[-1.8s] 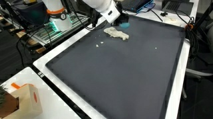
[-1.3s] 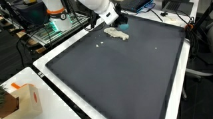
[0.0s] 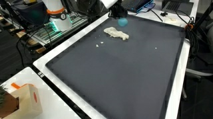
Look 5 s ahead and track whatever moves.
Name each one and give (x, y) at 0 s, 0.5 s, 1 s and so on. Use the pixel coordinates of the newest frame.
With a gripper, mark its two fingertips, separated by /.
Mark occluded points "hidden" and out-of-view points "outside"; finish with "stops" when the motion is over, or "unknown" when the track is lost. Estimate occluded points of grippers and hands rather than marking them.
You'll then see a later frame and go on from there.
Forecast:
blue scoop: (122, 21) (119, 18) (118, 15) (117, 12) (117, 8) (116, 7) (116, 8) (116, 9) (114, 16) (113, 22) (112, 26)
gripper: (119, 19)/(121, 12) (116, 14)/(119, 8) (115, 10)/(118, 5) (115, 5)/(118, 1) outside outside (115, 0)/outside (113, 5)/outside (111, 16)/(111, 8) (108, 24)/(108, 16) (106, 29)/(107, 22)

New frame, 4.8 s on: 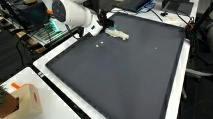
blue scoop: (112, 26) (112, 27) (112, 29) (112, 29) (112, 28) (112, 28) (112, 28) (112, 27) (113, 24) (115, 19) (112, 15)
gripper: (107, 27)/(107, 20) (106, 30)/(107, 23) (106, 31)/(107, 24) (106, 31)/(107, 24) (106, 31)/(107, 24) (107, 31)/(108, 24) (107, 30)/(108, 23) (108, 28)/(108, 22) (109, 25)/(109, 18) (111, 18)/(112, 10) (109, 11)/(112, 4)

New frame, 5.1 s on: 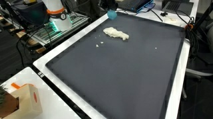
blue scoop: (111, 14) (109, 12) (108, 10) (107, 10) (107, 10) (109, 11) (109, 15) (104, 20) (100, 23) (102, 26) (104, 28)
gripper: (108, 10)/(111, 3) (105, 6)/(110, 0) (105, 2)/outside (105, 1)/outside (105, 1)/outside (106, 2)/outside (109, 4)/(115, 3) (105, 10)/(111, 12) (103, 13)/(109, 17) (106, 17)/(111, 20) (109, 21)/(113, 24)

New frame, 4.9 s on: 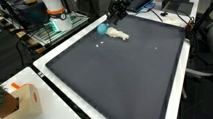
blue scoop: (103, 28) (106, 29) (111, 30) (118, 30) (123, 29) (128, 28) (130, 25) (130, 21) (129, 18) (128, 14) (128, 13)
gripper: (108, 20)/(112, 23) (111, 21)/(115, 24) (115, 21)/(119, 24) (121, 21)/(125, 23) (126, 20)/(129, 21) (130, 18)/(133, 19) (132, 15)/(135, 16) (132, 11)/(135, 11) (130, 7)/(133, 6) (128, 4)/(132, 2) (128, 3)/(131, 1)

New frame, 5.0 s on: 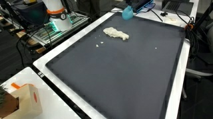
blue scoop: (128, 13) (128, 12) (127, 13) (124, 15) (120, 16) (119, 17) (119, 17) (119, 16) (120, 12) (119, 11) (118, 9)
gripper: (128, 3)/(131, 1) (128, 4)/(132, 1) (126, 8)/(129, 3) (122, 11)/(125, 5) (119, 13)/(122, 7) (118, 15)/(121, 9) (117, 15)/(122, 9) (118, 13)/(123, 8) (119, 9)/(124, 4) (118, 6)/(123, 2) (117, 2)/outside

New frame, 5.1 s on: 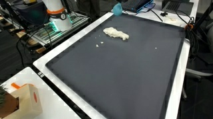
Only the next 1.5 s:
blue scoop: (118, 9) (119, 6) (120, 2) (119, 1)
gripper: (117, 1)/outside outside outside outside

